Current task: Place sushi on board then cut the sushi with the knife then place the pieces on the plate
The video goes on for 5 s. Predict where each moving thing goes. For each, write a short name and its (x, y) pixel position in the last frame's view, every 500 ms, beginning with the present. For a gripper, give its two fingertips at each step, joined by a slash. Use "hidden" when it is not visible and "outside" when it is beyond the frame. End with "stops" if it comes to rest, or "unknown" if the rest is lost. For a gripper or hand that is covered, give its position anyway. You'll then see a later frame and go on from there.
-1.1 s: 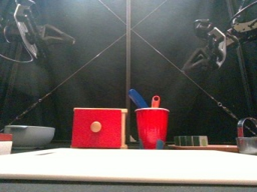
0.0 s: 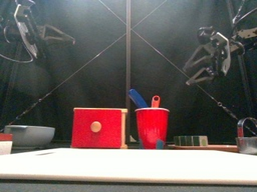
green toy sushi roll: (191, 141) (191, 141) (191, 141) (191, 141) (191, 141) (191, 141) (191, 141) (192, 132) (195, 118) (195, 107) (184, 114)
robot's left gripper: (67, 43)/(67, 43) (66, 47)/(66, 47) (66, 49)/(66, 48) (66, 51)/(66, 50) (65, 51)/(65, 51) (65, 52)/(65, 51) (65, 52)/(65, 51) (65, 52)/(65, 52) (65, 52)/(65, 52) (65, 53)/(65, 53) (65, 57)/(65, 57)
robot's right gripper: (185, 74)/(188, 87) (196, 106)/(207, 118) (186, 121)/(196, 127) (179, 127)/(190, 133) (182, 136)/(192, 139) (184, 141)/(193, 143) (183, 141)/(192, 144) (184, 140)/(190, 142) (190, 110)/(196, 116) (190, 103)/(192, 114) (170, 104)/(188, 115)

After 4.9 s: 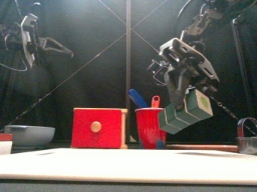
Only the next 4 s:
green toy sushi roll: (185, 112) (178, 123) (170, 134) (164, 143) stops
robot's left gripper: (66, 56)/(66, 56) (65, 58)/(65, 58) (65, 58)/(65, 58) (64, 59)/(64, 59) (67, 53)/(67, 52) (68, 51)/(68, 51) (68, 52)/(68, 52) (65, 58)/(65, 58) (65, 59)/(65, 59)
robot's right gripper: (172, 102)/(189, 115) (151, 110)/(174, 118) (140, 119)/(172, 128) (143, 109)/(171, 117) (176, 89)/(188, 98) (182, 90)/(186, 102) (164, 98)/(166, 108) (152, 97)/(153, 109) (152, 99)/(153, 110)

